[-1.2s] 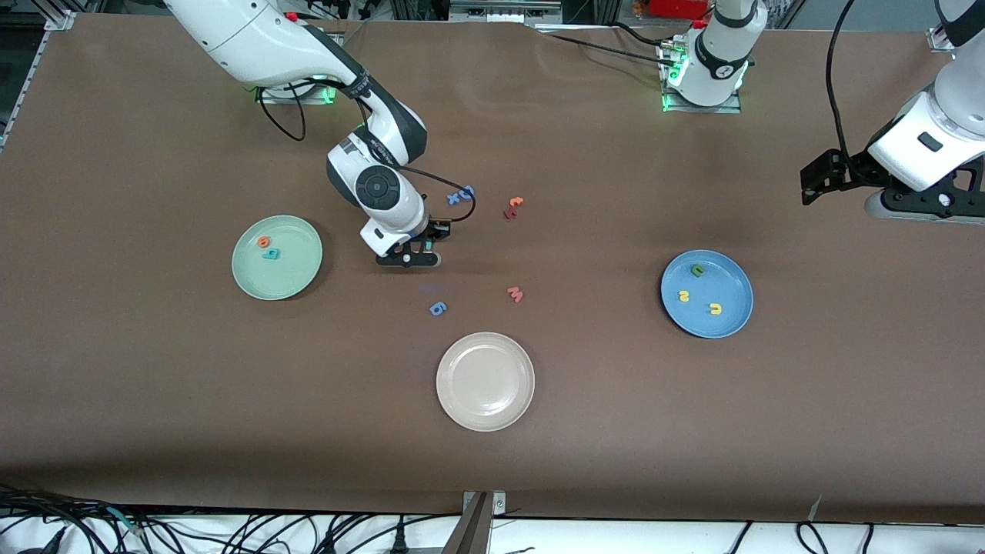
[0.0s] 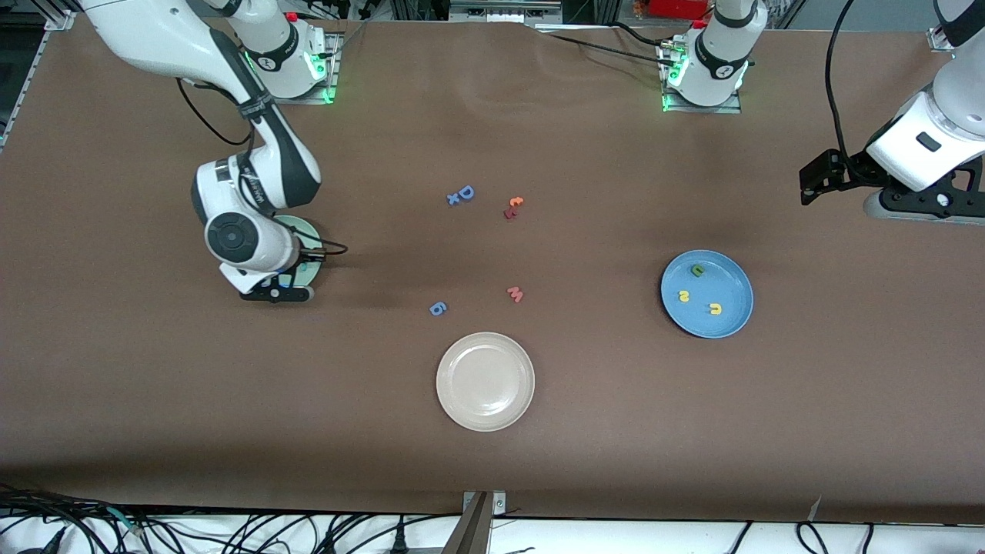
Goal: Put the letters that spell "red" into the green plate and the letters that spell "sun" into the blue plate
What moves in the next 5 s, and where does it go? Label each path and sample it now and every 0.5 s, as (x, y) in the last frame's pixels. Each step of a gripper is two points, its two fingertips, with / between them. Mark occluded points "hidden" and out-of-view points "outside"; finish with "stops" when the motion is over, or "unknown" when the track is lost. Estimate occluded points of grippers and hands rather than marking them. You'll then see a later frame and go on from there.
robot's right gripper: (299, 257)/(307, 257) (284, 245)/(292, 245) (279, 242)/(297, 242) (271, 246)/(296, 246) (244, 260)/(287, 262) (231, 269)/(276, 272) (234, 268)/(279, 272) (233, 269)/(277, 273) (228, 268)/(273, 272) (226, 268)/(272, 272) (212, 270)/(259, 275)

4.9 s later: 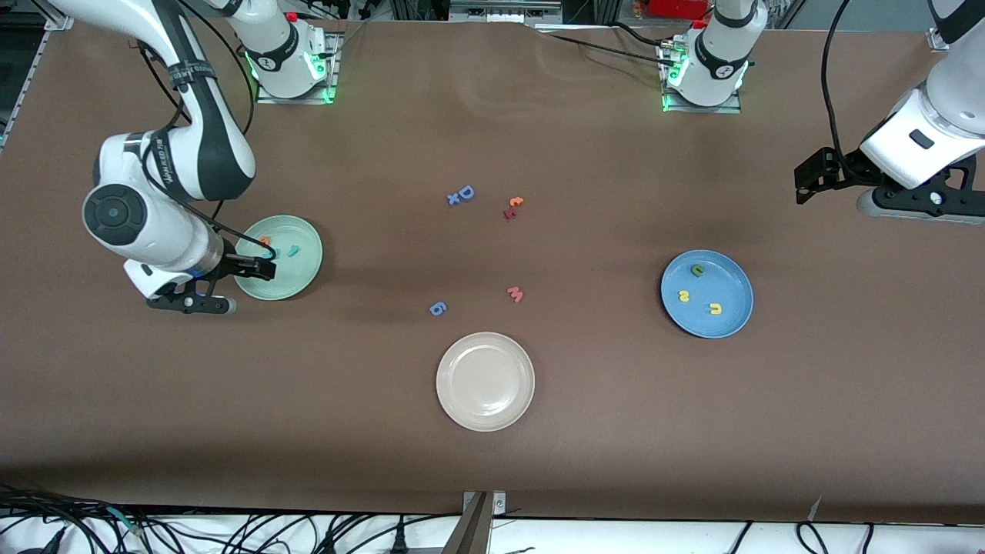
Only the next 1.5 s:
robot's right gripper: (221, 271)/(267, 275) (189, 259)/(239, 266) (159, 252)/(213, 258) (142, 229)/(197, 235)

